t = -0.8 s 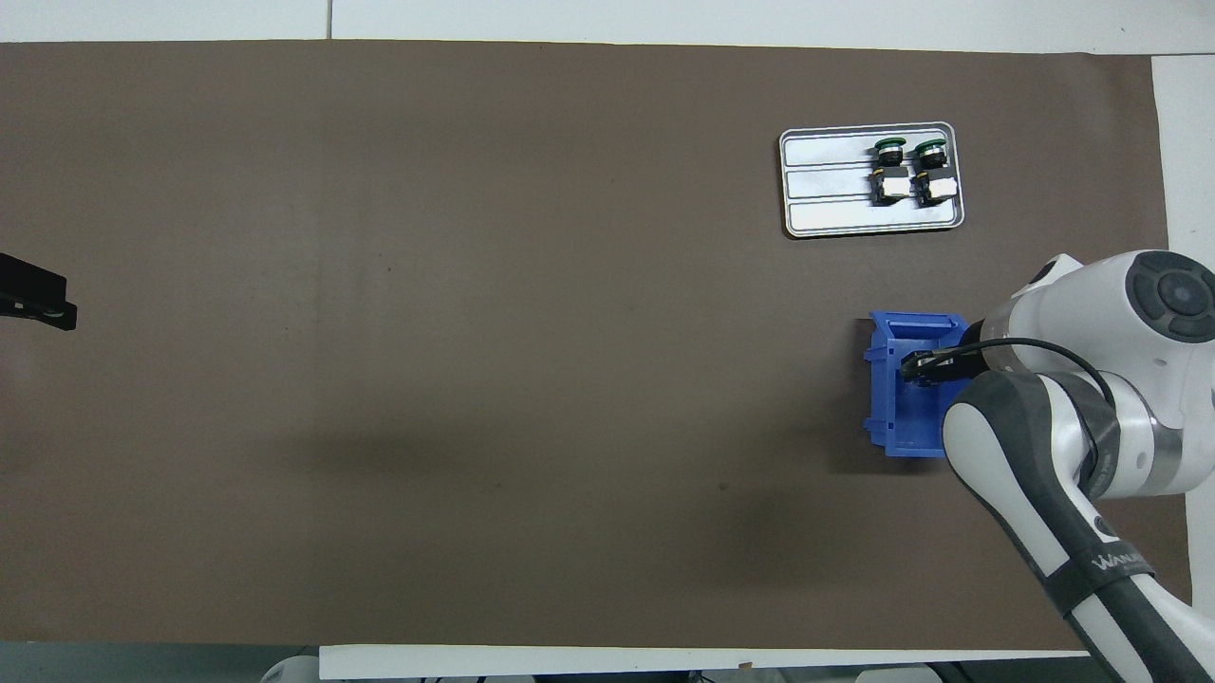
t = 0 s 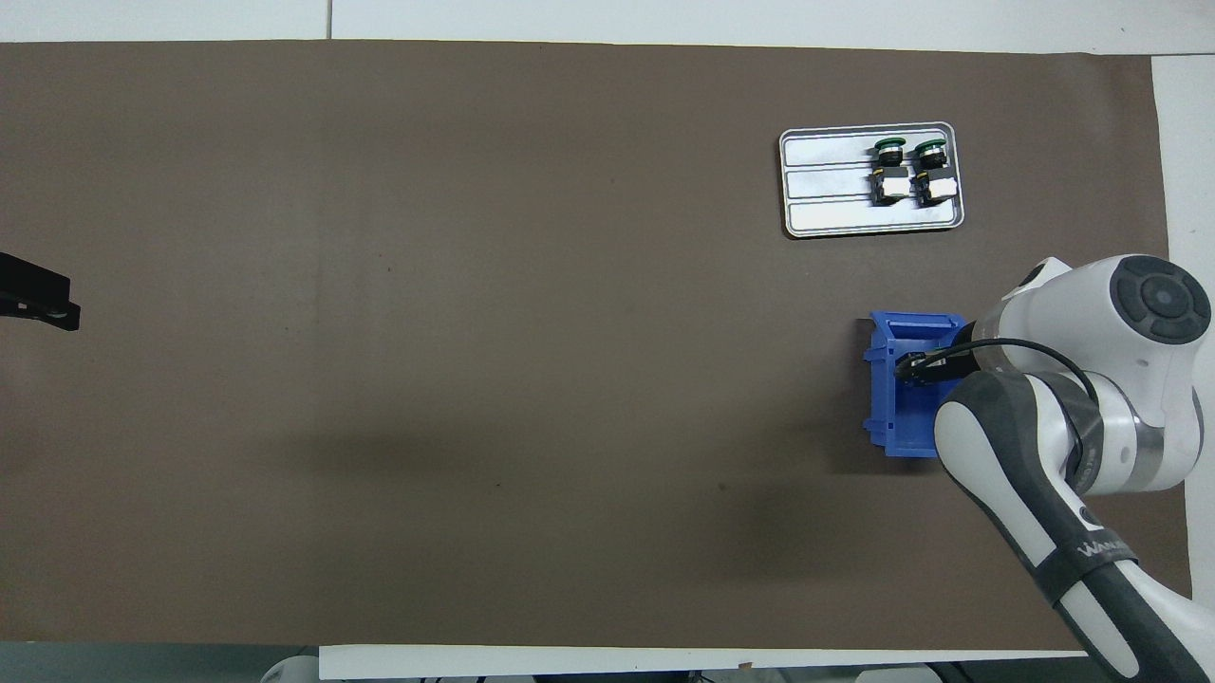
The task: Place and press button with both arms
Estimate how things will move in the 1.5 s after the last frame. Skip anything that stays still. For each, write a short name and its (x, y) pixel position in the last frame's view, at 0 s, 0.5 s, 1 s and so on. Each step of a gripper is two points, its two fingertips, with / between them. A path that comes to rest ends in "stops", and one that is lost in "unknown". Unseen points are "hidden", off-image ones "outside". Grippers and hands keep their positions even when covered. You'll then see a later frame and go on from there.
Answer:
robot's right gripper: (942, 374)/(917, 375) (946, 373)/(913, 375) (961, 360)/(919, 362) (1053, 312)/(965, 317)

